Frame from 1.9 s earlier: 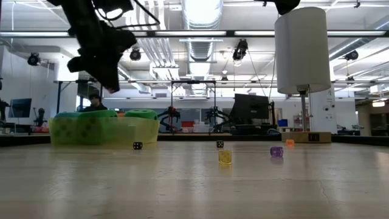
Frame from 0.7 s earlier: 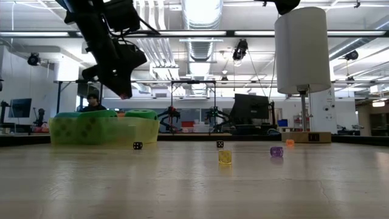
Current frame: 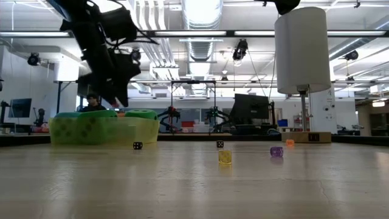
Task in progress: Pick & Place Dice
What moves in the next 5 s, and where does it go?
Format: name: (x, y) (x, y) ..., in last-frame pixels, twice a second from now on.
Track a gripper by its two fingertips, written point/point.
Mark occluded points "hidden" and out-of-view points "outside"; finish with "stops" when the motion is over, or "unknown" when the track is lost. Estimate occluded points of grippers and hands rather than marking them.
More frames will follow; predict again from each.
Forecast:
robot's left gripper: (117, 106)/(127, 106) (119, 104)/(127, 105) (129, 91)/(134, 90) (119, 76)/(118, 73) (54, 43)/(16, 24) outside outside outside outside outside outside

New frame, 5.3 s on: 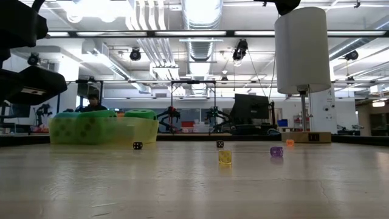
small blue die: hidden hidden (24, 147) (55, 132) (106, 103) (124, 87) (124, 94) (124, 99) (124, 100) hidden (123, 142)
robot's left gripper: outside outside outside (68, 141)/(63, 143) (112, 99)/(110, 101) (126, 83)/(128, 84) (124, 95)/(127, 96) (125, 99)/(129, 99) (122, 100)/(130, 101) (111, 109)/(120, 111) (123, 100)/(130, 100)

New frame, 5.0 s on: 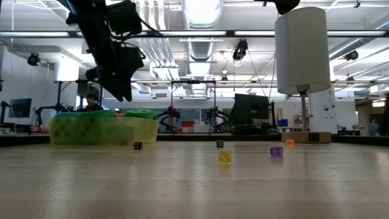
small black die: (138, 145) (138, 145) (138, 145) (138, 145) (138, 145) (138, 145) (138, 145) (139, 141) (133, 126) (127, 111) (123, 106)
robot's left gripper: (123, 100)/(130, 100) (138, 90)/(135, 90) (141, 126)/(137, 128) (142, 140)/(138, 143) (142, 141)/(139, 143) (142, 141)/(139, 143) (140, 147)/(138, 149) (141, 142)/(140, 143) (144, 97)/(144, 98) (126, 105)/(128, 105) (124, 106)/(128, 107)

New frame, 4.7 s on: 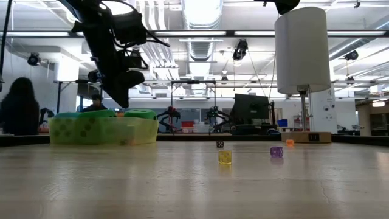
small black die: (125, 105) (122, 107) (119, 109) (116, 111) hidden hidden hidden hidden hidden hidden hidden
robot's left gripper: (125, 106)/(127, 106) (119, 107)/(125, 109) (112, 108)/(119, 111) (113, 108)/(118, 112) (109, 113)/(114, 117) (119, 100)/(124, 102) (123, 80)/(126, 79) (116, 57)/(117, 55) (115, 50)/(113, 47) (119, 46)/(117, 42) (119, 46)/(117, 43)
robot's right gripper: outside outside outside outside outside outside outside outside (254, 1)/(253, 2) (234, 73)/(234, 74) (236, 104)/(236, 104)

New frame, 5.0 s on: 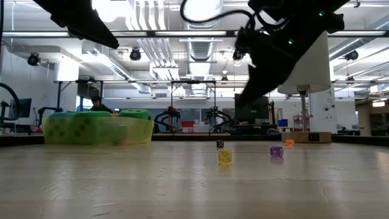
small black die: (220, 144) (220, 144) (220, 144) (220, 144) (217, 144) (212, 144) (208, 144) (207, 144) (207, 144) (200, 145) (191, 145)
robot's right gripper: (236, 104)/(236, 104) (244, 108)/(244, 108) (245, 124)/(245, 124) (237, 134)/(238, 134) (229, 142)/(230, 141) (213, 145)/(214, 144) (214, 135)/(215, 134) (208, 138)/(209, 137) (204, 137)/(205, 136) (208, 143)/(209, 143) (204, 143)/(205, 143)

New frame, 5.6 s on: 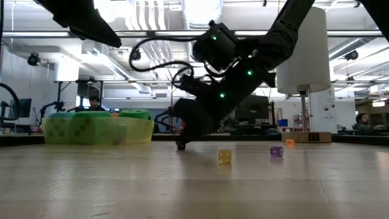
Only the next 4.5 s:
robot's left gripper: (121, 44)/(120, 41) (121, 44)/(120, 41) (128, 46)/(126, 44) (155, 73)/(158, 70) (171, 111)/(175, 110) (173, 123)/(180, 121) (178, 138)/(186, 141) (176, 141)/(184, 143) (176, 144)/(182, 145) (180, 150)/(183, 151)
robot's right gripper: (178, 142)/(179, 141) (176, 111)/(177, 111) (213, 55)/(214, 56) (233, 28)/(233, 30) (235, 24)/(235, 25) stops

